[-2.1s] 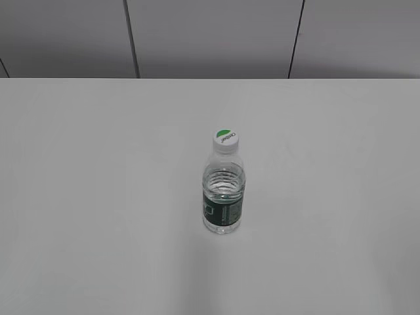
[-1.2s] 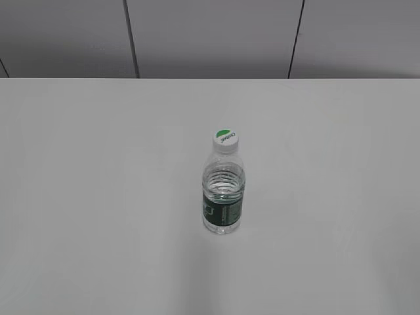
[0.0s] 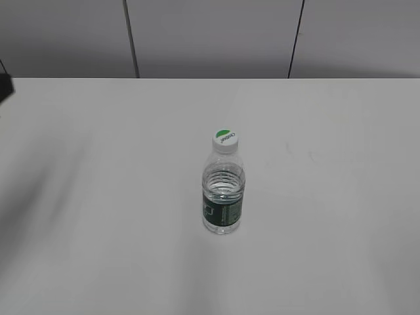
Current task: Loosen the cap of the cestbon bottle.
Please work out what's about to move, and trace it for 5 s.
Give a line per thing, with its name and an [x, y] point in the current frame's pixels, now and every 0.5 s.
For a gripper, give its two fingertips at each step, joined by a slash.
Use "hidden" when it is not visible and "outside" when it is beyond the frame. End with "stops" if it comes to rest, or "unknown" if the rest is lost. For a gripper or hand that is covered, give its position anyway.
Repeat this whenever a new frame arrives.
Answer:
clear water bottle with green label: [223, 188] [223, 188] [223, 188] [223, 188] [224, 188] [228, 186] [231, 185] [250, 190] [273, 198] [295, 206] [302, 208]
white and green bottle cap: [225, 139] [225, 139] [225, 139] [225, 139] [226, 139] [231, 137] [235, 136] [256, 144] [282, 154] [308, 165] [316, 169]
robot's left gripper: outside/[13, 76] [110, 157]/[138, 177] [128, 161]/[156, 182] [174, 147]/[202, 178] [198, 163]/[227, 193] [214, 154]/[244, 180] [234, 150]/[263, 173] [243, 155]/[266, 175] [296, 157]/[317, 188] [319, 181]/[338, 216] [321, 185]/[340, 220]

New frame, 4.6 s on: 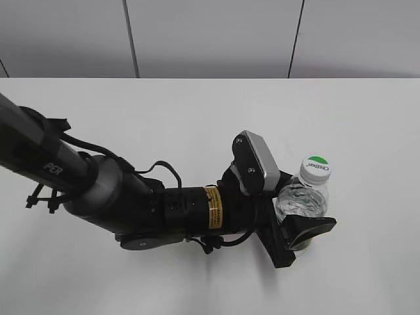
robot's right gripper: outside outside outside outside [396, 127]/outside [310, 159]/[346, 150] [300, 173]/[334, 164] [305, 172]/[323, 164] [318, 178]/[312, 159] [310, 185]/[320, 149] [288, 116]/[322, 113]

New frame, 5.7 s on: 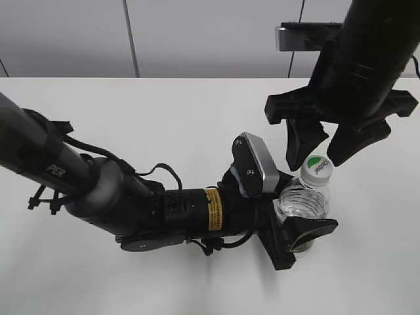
white and green bottle cap: [316, 170] [316, 170] [316, 170] [316, 170] [317, 170] [317, 170] [317, 170] [319, 167] [327, 145] hidden [405, 249]
robot's right gripper: [294, 163]/[328, 160] [300, 168]/[322, 164] [312, 177]/[306, 158] [309, 180]/[303, 157] [299, 155]/[339, 142] [297, 152]/[339, 149] [295, 167]/[327, 164] [311, 175]/[312, 158] [322, 165]/[309, 145] [395, 148]/[412, 140] [402, 241]/outside

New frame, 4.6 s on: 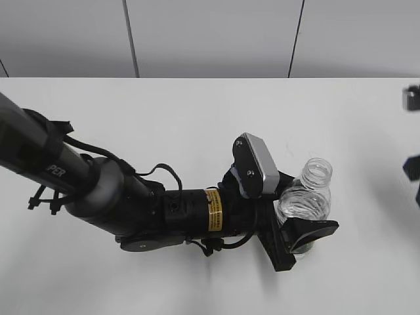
robot's left gripper: [321, 187]/[340, 222] [322, 187]/[341, 222] [325, 177]/[349, 220] [330, 151]/[357, 192] [324, 102]/[358, 135] [146, 73]/[180, 71] [15, 113]/[45, 104] outside outside stops
robot's right gripper: [418, 199]/outside [397, 239]/outside [396, 240]/outside [394, 239]/outside [393, 239]/outside [395, 247]/outside [413, 263]/outside outside outside outside outside

